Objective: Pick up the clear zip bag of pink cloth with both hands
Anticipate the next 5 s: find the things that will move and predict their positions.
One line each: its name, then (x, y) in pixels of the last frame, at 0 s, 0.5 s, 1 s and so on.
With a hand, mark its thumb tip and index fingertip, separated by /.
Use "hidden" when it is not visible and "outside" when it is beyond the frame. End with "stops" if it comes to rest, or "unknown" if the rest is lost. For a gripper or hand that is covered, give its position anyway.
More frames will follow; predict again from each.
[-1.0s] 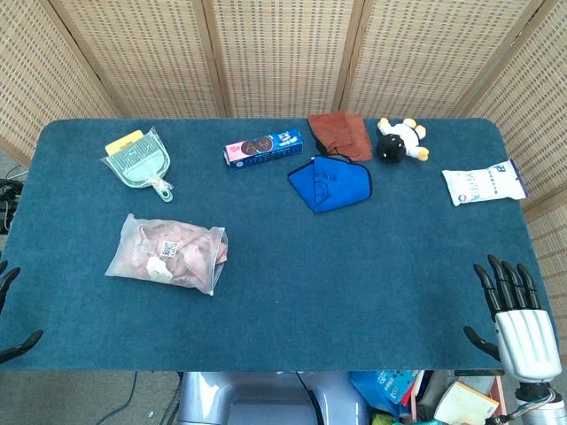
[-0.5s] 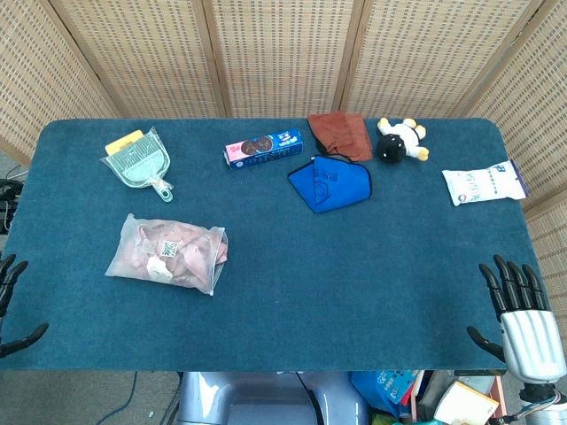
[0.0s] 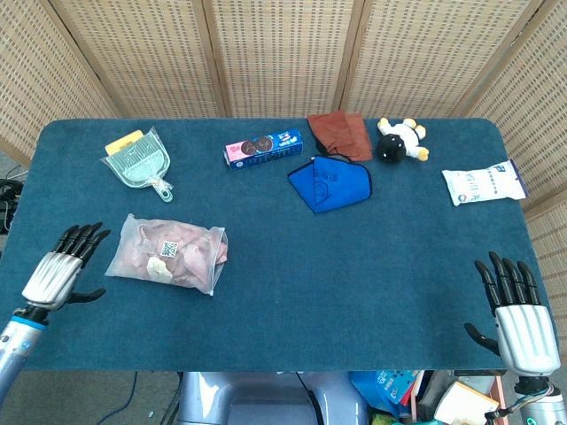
clear zip bag: (168, 254) (168, 254) (172, 255) (184, 253) (225, 237) (281, 243) (307, 250) (313, 253) (314, 256) (303, 259) (271, 273)
pink cloth: (176, 254) (176, 254) (179, 255) (190, 252) (231, 235) (288, 241) (314, 248) (318, 251) (319, 254) (310, 257) (283, 273)
left robot hand: (105, 290)/(110, 231) (144, 279)/(159, 224) (157, 278)/(172, 229) (168, 271)/(171, 238) (199, 259)/(203, 223) (252, 264)/(258, 227) (279, 271)/(283, 233) (286, 270)/(292, 233) (288, 272)/(295, 234) (276, 272)/(286, 236) (240, 279)/(252, 248)
right robot hand: (466, 324)/(476, 261) (464, 324)/(474, 261) (467, 322)/(478, 259) (458, 319)/(466, 258) (435, 302)/(437, 249) (390, 282)/(385, 230) (348, 276)/(339, 228) (346, 282)/(335, 225) (349, 280)/(338, 237) (340, 285)/(328, 246) (319, 305)/(301, 269)

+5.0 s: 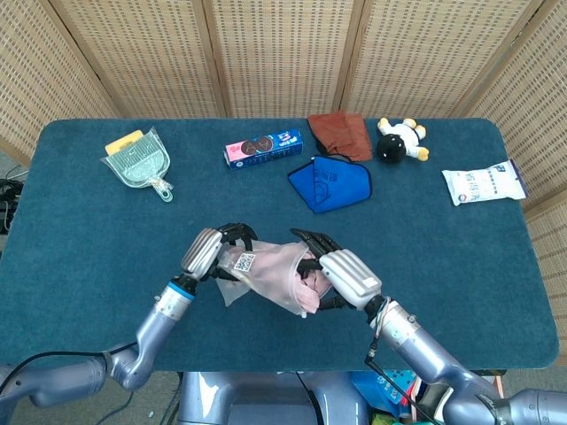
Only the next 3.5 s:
clear zip bag: (268, 274) (275, 290) (279, 297) (282, 297) (282, 297) (266, 278) (179, 233) (148, 234)
pink cloth: (282, 274) (287, 290) (291, 297) (293, 297) (294, 297) (293, 282) (323, 268) (350, 278)
left robot hand: (237, 280)/(250, 249) (222, 294)/(232, 236) (207, 276)/(230, 224) (236, 279)/(252, 250) (247, 282)/(256, 265) (220, 263)/(226, 249) (127, 225)/(132, 204) (93, 246)/(88, 188)
right robot hand: (317, 306)/(299, 271) (322, 315)/(307, 285) (329, 321)/(314, 291) (330, 319)/(314, 290) (329, 319)/(313, 290) (334, 309)/(316, 278) (363, 279)/(346, 245) (387, 282)/(364, 228)

